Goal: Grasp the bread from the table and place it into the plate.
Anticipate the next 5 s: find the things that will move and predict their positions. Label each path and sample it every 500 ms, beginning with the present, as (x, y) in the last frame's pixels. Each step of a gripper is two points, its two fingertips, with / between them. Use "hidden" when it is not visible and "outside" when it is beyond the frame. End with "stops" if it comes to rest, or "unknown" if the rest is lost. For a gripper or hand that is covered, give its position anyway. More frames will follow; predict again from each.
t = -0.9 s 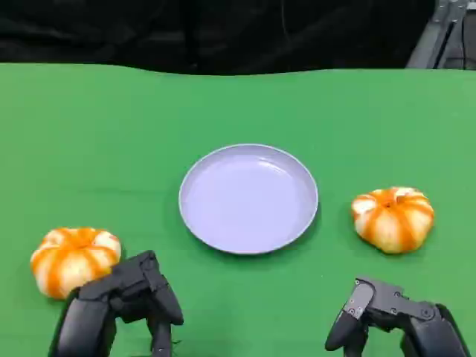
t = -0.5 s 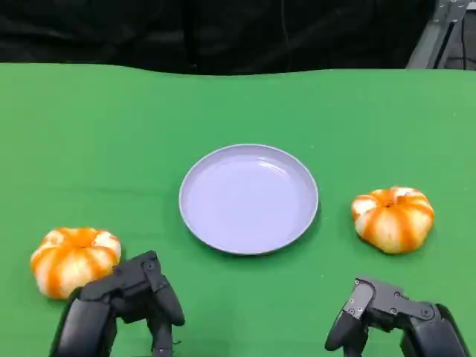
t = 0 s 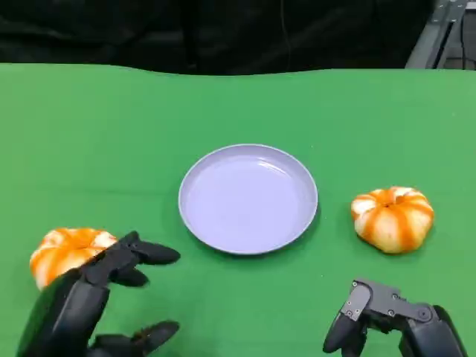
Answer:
orange-striped bread bun: (76, 263) (76, 263) (76, 263) (76, 263) (84, 246) (123, 215) (189, 181) (241, 190) (248, 214) (248, 219) (248, 219)
left gripper: (177, 326)/(179, 257) (134, 329)/(142, 232) (96, 295)/(99, 221) (76, 292)/(86, 239) (85, 276)/(95, 227) (123, 250)/(136, 200) (185, 218)/(204, 166) (231, 222)/(255, 170) (244, 237)/(264, 162) (237, 229)/(262, 141) (216, 241)/(227, 175)
right gripper: (351, 356)/(327, 350) (351, 356)/(327, 351) (348, 356)/(325, 352) (347, 356)/(322, 353) (346, 356)/(322, 354) (345, 356)/(321, 354) (344, 356)/(319, 355) (343, 356)/(318, 356) (342, 356)/(316, 356) stops

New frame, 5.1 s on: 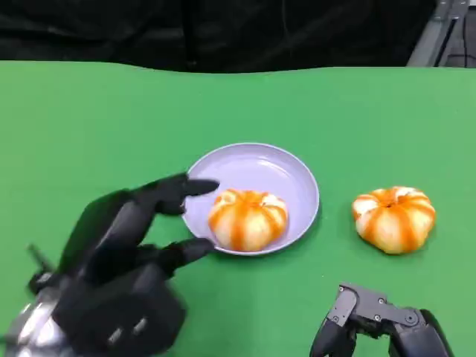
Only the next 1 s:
left gripper: (212, 244)/(219, 184) (159, 293)/(181, 263) (140, 321)/(164, 300)
right gripper: (339, 356)/(313, 356) (349, 356)/(325, 351) (352, 356)/(328, 349)

